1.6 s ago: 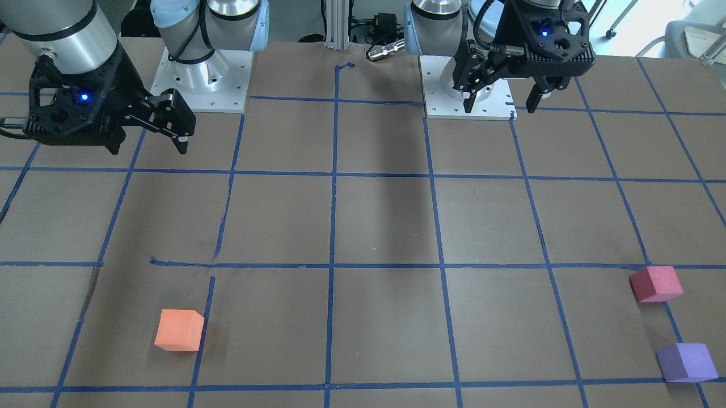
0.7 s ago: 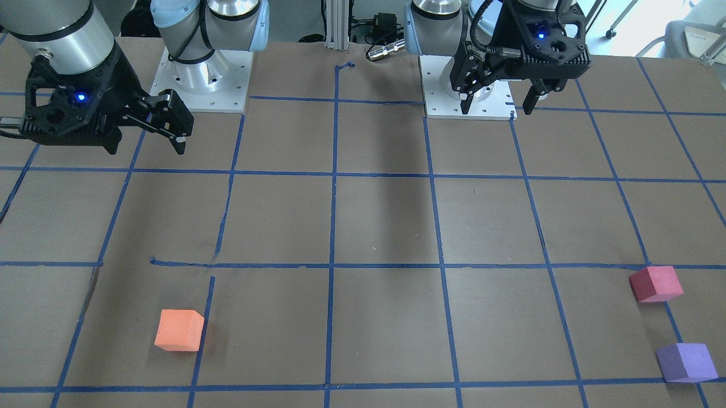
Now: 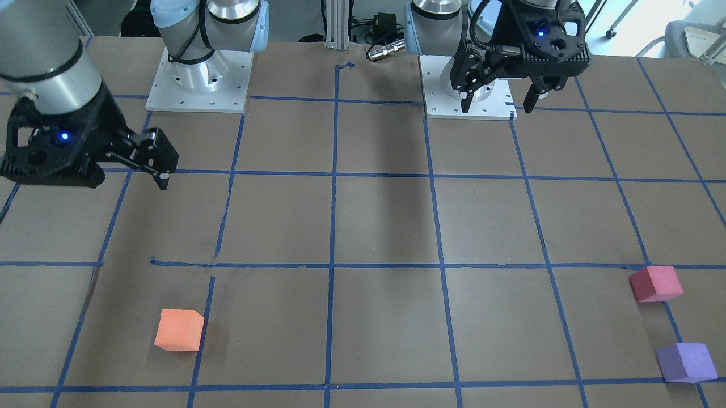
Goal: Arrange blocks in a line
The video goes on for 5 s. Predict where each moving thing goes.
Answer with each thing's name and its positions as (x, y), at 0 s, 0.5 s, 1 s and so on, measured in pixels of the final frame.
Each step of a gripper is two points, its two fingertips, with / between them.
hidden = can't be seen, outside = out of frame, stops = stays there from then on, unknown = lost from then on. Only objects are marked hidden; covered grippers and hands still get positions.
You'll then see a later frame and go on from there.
orange block: (179, 330) (179, 330) (179, 330) (181, 330) (183, 331) (203, 328) (292, 312) (337, 304) (341, 304) stops
robot's right gripper: (162, 185)/(97, 183) (170, 276)/(111, 275) (184, 324)/(132, 323) (195, 334)/(147, 333) (198, 329)/(161, 329) (215, 326)/(186, 325) (313, 312)/(285, 308) (364, 296)/(337, 293) (364, 294)/(338, 294) (361, 297)/(336, 296) (358, 299)/(333, 298)

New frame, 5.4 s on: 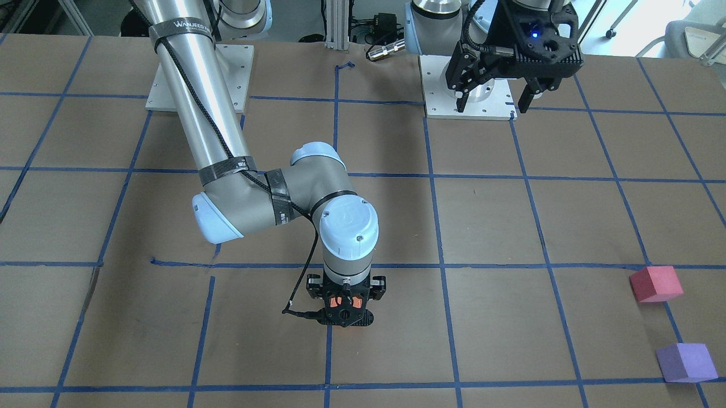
robot's left gripper: (518, 110)/(462, 110) (521, 112)/(465, 111) (520, 116)/(464, 116) (514, 148)/(457, 148) (509, 158)/(453, 157) (507, 157)/(451, 156) (507, 154)/(450, 154) (507, 151)/(450, 151) (495, 185)/(442, 185) (448, 257)/(399, 260) (386, 291)/(340, 295)
robot's right gripper: (360, 300)/(330, 299) (351, 301)/(304, 299) (270, 268)/(215, 267) (219, 182)/(159, 179) (193, 154)/(131, 151) (190, 151)/(127, 149) (191, 147)/(128, 144) stops

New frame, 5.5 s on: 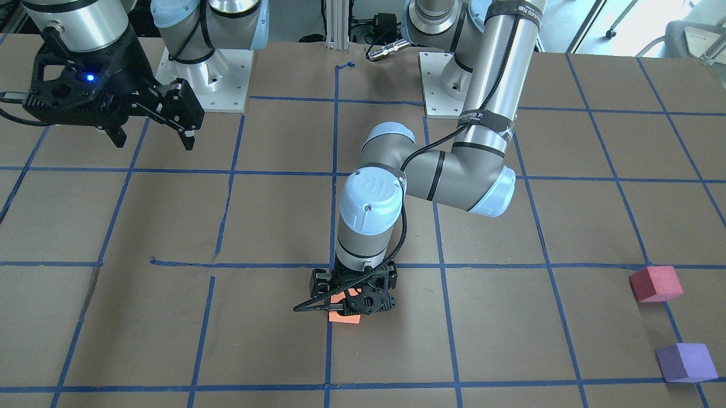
orange block: (346, 303) (346, 303) (357, 300) (370, 297) (453, 297) (544, 297) (635, 297) (680, 303) (697, 311) (688, 317) (679, 323)
robot's left gripper: (368, 295)/(325, 301) (366, 298)/(324, 303) (356, 304)/(329, 305) (372, 299)/(347, 300) (445, 286)/(420, 291) (549, 289)/(524, 295) (645, 293)/(622, 298) (703, 303)/(678, 307) (700, 308)/(676, 312) (693, 314)/(670, 317) (682, 322)/(659, 325)

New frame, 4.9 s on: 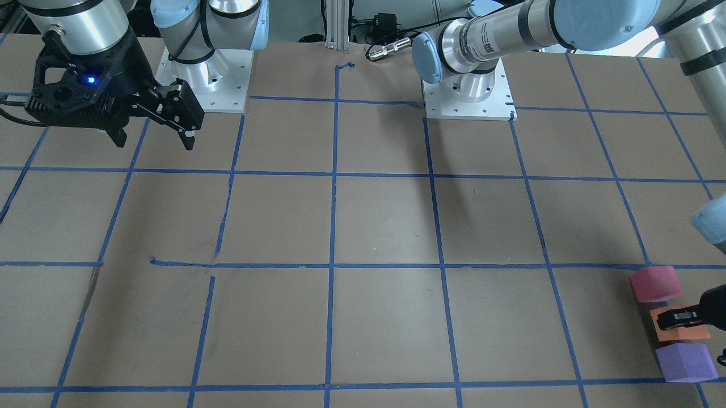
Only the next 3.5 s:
robot's left gripper: (683, 321)/(660, 324) (677, 325)/(654, 327) (675, 327)/(651, 328) (694, 320)/(651, 318) (718, 279)/(669, 277) (680, 204)/(630, 205) (566, 165)/(507, 164) (521, 132)/(461, 128)

